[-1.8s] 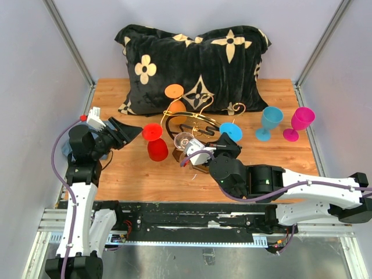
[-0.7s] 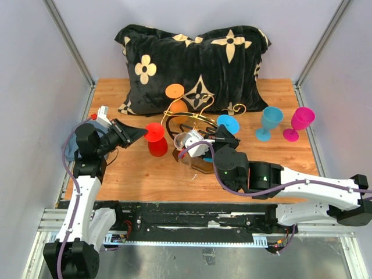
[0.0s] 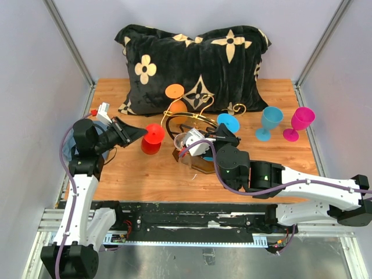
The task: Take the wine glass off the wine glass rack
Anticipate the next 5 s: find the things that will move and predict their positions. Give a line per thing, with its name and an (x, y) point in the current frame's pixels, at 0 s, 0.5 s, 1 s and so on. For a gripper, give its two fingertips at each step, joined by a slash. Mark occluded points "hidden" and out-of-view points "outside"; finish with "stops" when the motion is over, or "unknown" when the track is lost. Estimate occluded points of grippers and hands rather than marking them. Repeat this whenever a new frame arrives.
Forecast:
red wine glass: (152, 139) (158, 141) (158, 135) (144, 123) (122, 119) (110, 123) (101, 128) (102, 133) (102, 134) (106, 130) (112, 126)
blue wine glass: (217, 142) (216, 141) (216, 139) (214, 135) (237, 117) (256, 118) (273, 136) (286, 146) (287, 149) stops
robot's left gripper: (147, 131)/(147, 131) (151, 135)/(151, 135) (152, 126)/(153, 126) (142, 113)/(143, 113) (121, 105)/(121, 105) (125, 113)/(125, 113) (122, 121)/(122, 121) (125, 131)/(125, 131) (125, 134)/(125, 134) (127, 137)/(127, 137) (130, 137)/(131, 137)
robot's right gripper: (221, 123)/(221, 123) (224, 122)/(224, 122) (222, 122)/(222, 122) (220, 115)/(221, 114) (255, 95)/(255, 94) (291, 107)/(292, 107) (312, 136)/(313, 136) (321, 150)/(321, 151) (318, 153)/(318, 154) stops

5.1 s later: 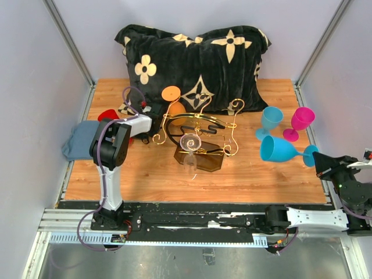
red wine glass: (113, 124) (120, 128) (124, 128) (124, 128) (127, 127) (127, 126) (122, 124) stops
blue wine glass: (284, 150) (285, 149) (287, 149) (288, 148) (288, 148) (287, 147) (287, 141) (309, 138) (339, 161) (299, 155) (292, 146)
robot's left gripper: (131, 137)/(131, 137) (139, 135)/(139, 135) (131, 132)/(142, 131) (123, 115)/(138, 111) (117, 118)/(134, 113) (119, 125)/(134, 122) (112, 116)/(127, 112) (112, 117)/(127, 112) (113, 117)/(128, 112) (114, 117)/(129, 113) (115, 120)/(130, 115)
robot's right gripper: (316, 151)/(317, 151) (318, 150)/(318, 150) (319, 150)/(320, 150) (321, 149)/(321, 149) (321, 149)/(321, 149) (321, 149)/(321, 149) (312, 140)/(313, 140) outside outside (330, 157)/(330, 157) (327, 147)/(327, 147)

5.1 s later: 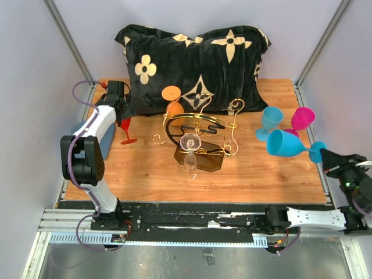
blue wine glass: (291, 145) (334, 145) (336, 144) (309, 124) (299, 116) (290, 109) (278, 116) (266, 131) (255, 146) (249, 148) (252, 148)
robot's right gripper: (324, 148)/(325, 148) outside outside (361, 92)/(362, 92) (337, 58)/(338, 58) (320, 86)/(321, 86) (313, 119)/(314, 119) (290, 148)/(291, 148) (276, 156)/(276, 156) (264, 156)/(264, 156) (260, 158)/(260, 158)

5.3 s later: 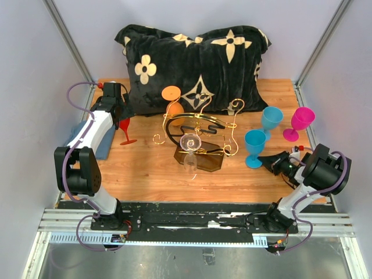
red wine glass: (123, 124) (123, 124) (122, 127) (120, 120) (122, 117) (125, 121) (125, 125) (126, 128) (128, 129) stops
blue wine glass: (255, 148) (258, 150) (262, 152) stops
robot's left gripper: (114, 119)/(129, 114) (114, 119)/(129, 114) (113, 121)/(129, 116) (109, 122)/(125, 117) (110, 113)/(125, 107) (117, 119)/(132, 115) (116, 119)/(132, 115) (114, 125)/(132, 119) (116, 125)/(135, 118) (109, 113)/(126, 101) (134, 76)/(142, 72)
robot's right gripper: (259, 158)/(259, 159) (261, 157)/(262, 161) (273, 158)/(279, 166) (277, 159)/(285, 167) (278, 154)/(286, 163) (276, 151)/(284, 160) (276, 151)/(283, 160) (275, 151)/(282, 160) (282, 146)/(292, 158) (297, 132)/(311, 143) (275, 100)/(287, 99)

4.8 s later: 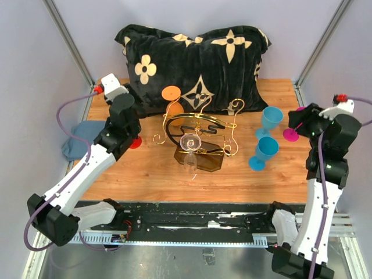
orange wine glass: (174, 106) (174, 106) (175, 107) (183, 109) (178, 108) (174, 108) (173, 107) (172, 102) (175, 105) (167, 108) (148, 108)
robot's left gripper: (123, 94)/(133, 89) (154, 78)/(158, 75) (167, 86)/(169, 85) (166, 90)/(169, 87) (151, 86)/(156, 81) (158, 96)/(163, 90) (165, 93)/(166, 91) (165, 88)/(165, 88) (169, 85)/(169, 84) (165, 93)/(165, 93) (147, 91)/(147, 91)
robot's right gripper: (290, 112)/(301, 116) (257, 108)/(269, 102) (241, 120)/(254, 110) (244, 118)/(260, 109) (244, 118)/(259, 109) (245, 117)/(261, 108) (244, 116)/(259, 108) (242, 117)/(257, 108) (241, 117)/(255, 109) (233, 121)/(246, 113) (204, 148)/(212, 134)

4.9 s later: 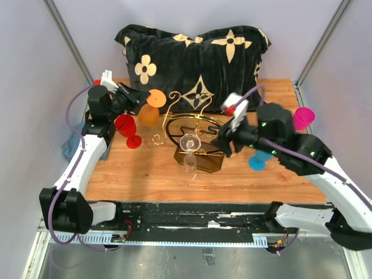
orange wine glass: (151, 109) (137, 106) (134, 109) (133, 110) (131, 111) (129, 113) (128, 114) (128, 116) (112, 117) (77, 117) (71, 110)
clear wine glass: (190, 152) hidden (191, 152) (192, 152) (195, 149) (200, 146) (204, 146) (209, 149) (211, 142) (202, 132) (199, 132)
robot's left gripper: (149, 93)/(149, 93) (137, 90)/(138, 90) (135, 93)/(135, 93) (134, 94)/(135, 94) (134, 95)/(134, 95) (132, 97)/(133, 97) (132, 98)/(132, 98) (132, 100)/(132, 100) (120, 102)/(121, 102) (98, 100)/(98, 100) (96, 96)/(96, 96)
robot's right gripper: (211, 141)/(220, 128) (183, 161)/(189, 142) (179, 154)/(184, 137) (185, 144)/(186, 140) (190, 140)/(193, 133) (196, 131)/(196, 130) (200, 135)/(200, 134) (204, 141)/(204, 140) (209, 128)/(209, 127) (196, 119)/(196, 118) (193, 120)/(193, 119)

